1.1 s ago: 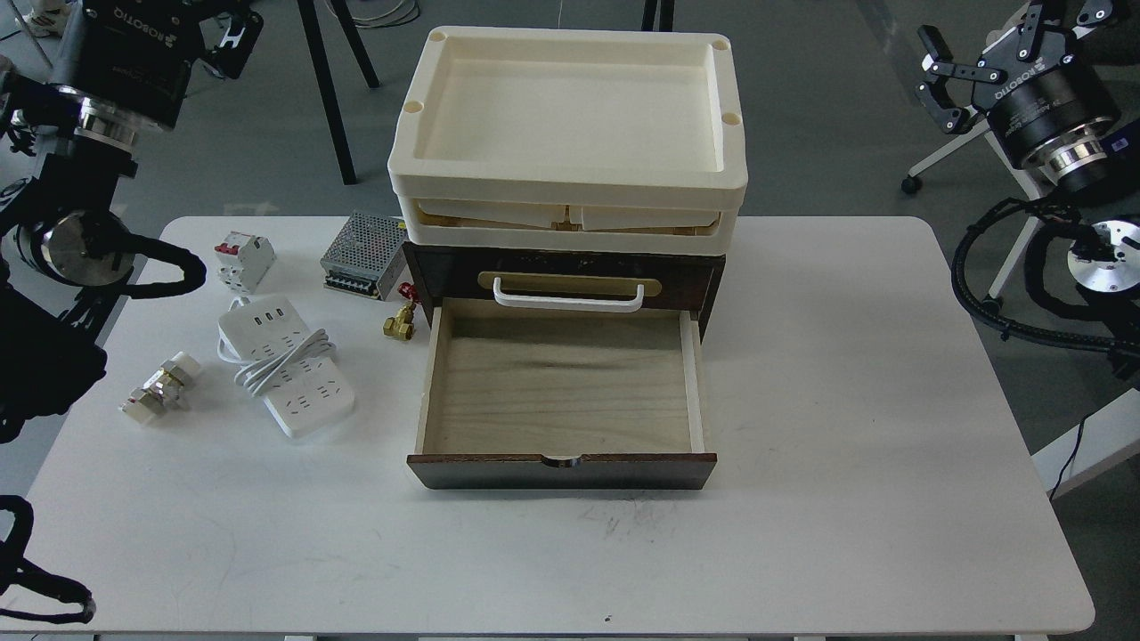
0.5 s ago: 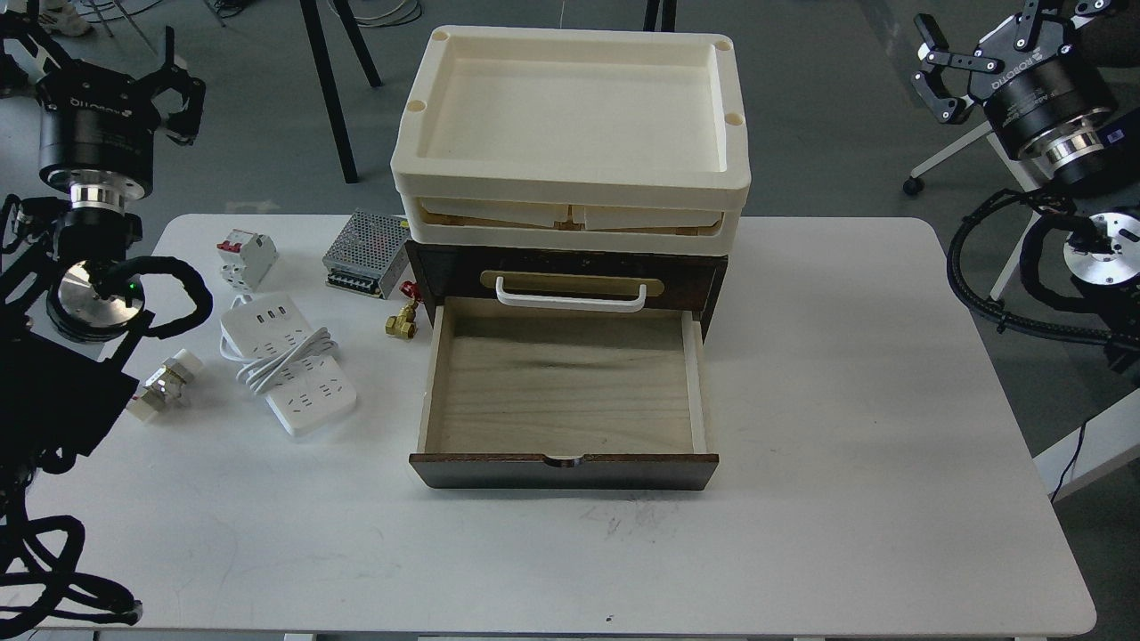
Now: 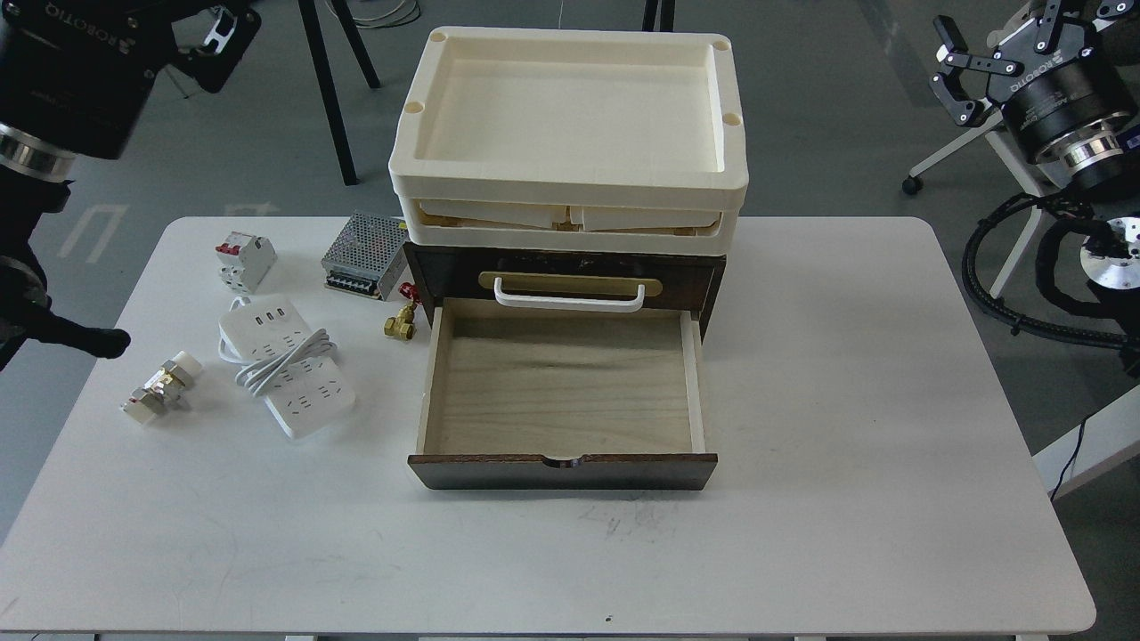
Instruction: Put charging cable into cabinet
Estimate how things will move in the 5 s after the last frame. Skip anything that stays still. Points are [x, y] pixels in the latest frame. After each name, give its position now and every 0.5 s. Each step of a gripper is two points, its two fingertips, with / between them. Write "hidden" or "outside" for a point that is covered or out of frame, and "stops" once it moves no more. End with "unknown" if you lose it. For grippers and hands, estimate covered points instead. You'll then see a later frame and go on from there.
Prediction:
white power strip with coiled cable: [287, 365] [287, 365] [287, 365] [287, 365] [334, 361] [385, 356] [554, 368] [542, 367] [565, 391] [568, 414] [561, 433]
wooden drawer with dark front: [563, 395] [563, 395] [563, 395] [563, 395] [563, 395] [563, 395] [563, 395] [563, 395] [563, 395] [552, 406] [538, 420]
robot's left gripper: outside [308, 328]/[256, 301] [297, 357]/[250, 320] [305, 342]/[299, 338] [309, 339]/[309, 339] [356, 298]/[356, 298] [539, 324]/[539, 324] [524, 330]/[524, 330] [538, 328]/[511, 358] [455, 330]/[432, 367] [120, 46]/[202, 119]
robot's right gripper: outside/[948, 17] outside/[1010, 71] outside/[1041, 60] outside/[1041, 73] outside/[1040, 82] outside/[1051, 84] outside/[1060, 85] outside/[1059, 94] outside/[1058, 95] outside/[1060, 95] outside/[1062, 78]

